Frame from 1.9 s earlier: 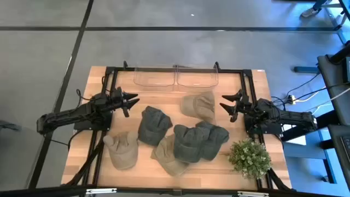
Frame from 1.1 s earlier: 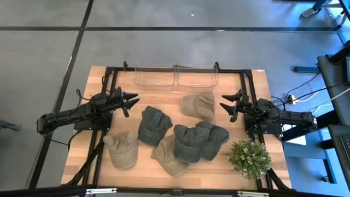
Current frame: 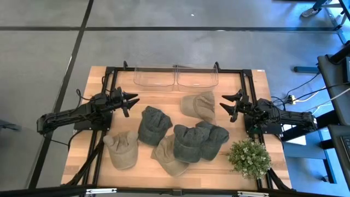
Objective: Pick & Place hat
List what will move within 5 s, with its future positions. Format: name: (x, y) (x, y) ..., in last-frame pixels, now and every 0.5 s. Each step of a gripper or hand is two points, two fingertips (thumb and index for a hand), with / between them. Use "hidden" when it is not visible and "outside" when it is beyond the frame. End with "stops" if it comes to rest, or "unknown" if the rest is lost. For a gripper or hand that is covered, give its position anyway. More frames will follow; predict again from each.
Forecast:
robot's right gripper: (220, 103)/(222, 96) (220, 103)/(222, 96) (220, 103)/(222, 96) (220, 103)/(222, 96) (220, 103)/(222, 96) (220, 103)/(222, 96) (220, 103)/(222, 96) (220, 104)/(221, 98) (219, 104)/(220, 98) (215, 105)/(219, 102) (212, 106)/(217, 104)

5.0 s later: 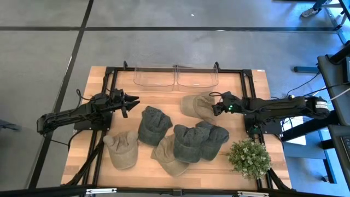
tan baseball cap: (200, 106) (200, 106) (199, 106) (198, 107) (199, 106) (204, 94) (209, 82) (213, 73) (209, 75) stops
robot's right gripper: (212, 106)/(217, 104) (211, 109)/(217, 107) (212, 108)/(216, 107) (214, 108)/(216, 107) (211, 96)/(212, 95) (210, 74)/(212, 72) (217, 59)/(219, 58) (217, 60)/(219, 58) (215, 65)/(217, 62) (219, 61)/(224, 55) (213, 66)/(219, 60)

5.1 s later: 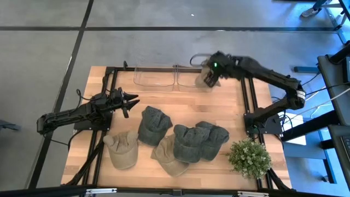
robot's left gripper: (139, 96)/(140, 100) (141, 101)/(141, 105) (159, 101)/(159, 107) (163, 108)/(163, 113) (157, 109)/(158, 113) (155, 118)/(156, 122) (155, 116)/(155, 121) (154, 117)/(155, 121) (157, 117)/(157, 122) (157, 119)/(157, 121) (160, 117)/(160, 118)
robot's right gripper: (208, 76)/(213, 71) (196, 101)/(199, 95) (196, 100)/(199, 93) stops

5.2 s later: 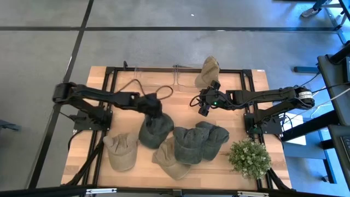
dark green baseball cap: (155, 129) (165, 114) (168, 97) (169, 82) (170, 75) (171, 68) (172, 68) (173, 68) (170, 71) stops
hand on the left: outside outside outside outside outside (128, 182)/(137, 176) (134, 181)/(143, 175) (139, 179)/(149, 175) (143, 180)/(154, 176) stops
robot's left gripper: (162, 112)/(162, 113) (164, 99)/(163, 100) (163, 91)/(163, 92) (159, 67)/(159, 68) (159, 52)/(159, 53) (170, 54)/(170, 55) (174, 51)/(174, 52) (175, 57)/(175, 58) (178, 62)/(177, 64) (178, 62)/(178, 64) (178, 59)/(177, 62)

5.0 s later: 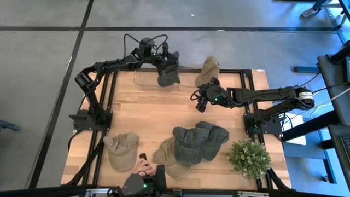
hand on the left: (143, 179)/(154, 173) (142, 177)/(152, 171) (141, 177)/(151, 171) (139, 180)/(148, 173) (134, 182)/(143, 175) (125, 187)/(134, 179) (116, 193)/(124, 186) outside outside outside outside
robot's left gripper: (178, 59)/(177, 62) (178, 55)/(177, 60) (175, 59)/(173, 65) (175, 59)/(173, 64) (170, 60)/(168, 66) (168, 57)/(166, 63) (158, 54)/(158, 60) (154, 87)/(154, 94) (133, 112)/(136, 118) (118, 127)/(121, 133) (116, 136)/(119, 140)

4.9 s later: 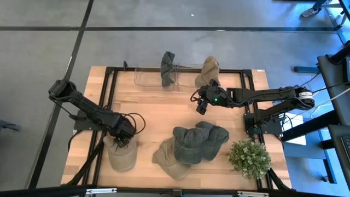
tan baseball cap: (121, 151) (123, 152) (123, 152) (137, 140) (151, 129) (166, 117) (177, 111) (180, 107) (180, 106) (180, 106) (183, 103)
robot's left gripper: (114, 134)/(118, 139) (116, 136)/(119, 141) (117, 136)/(120, 140) (122, 135)/(123, 135) (149, 122)/(149, 122) (167, 109)/(167, 109) (178, 102)/(178, 102) (177, 101)/(177, 101) (177, 100)/(177, 100) (177, 99)/(177, 100) (176, 100)/(176, 105)
robot's right gripper: (194, 97)/(197, 91) (194, 97)/(197, 91) (194, 98)/(197, 91) (194, 98)/(197, 91) (190, 100)/(192, 93) (184, 106)/(185, 99) (180, 106)/(182, 101) (178, 105)/(180, 100) (177, 106)/(178, 103) (177, 105)/(177, 104) (179, 104)/(179, 103)

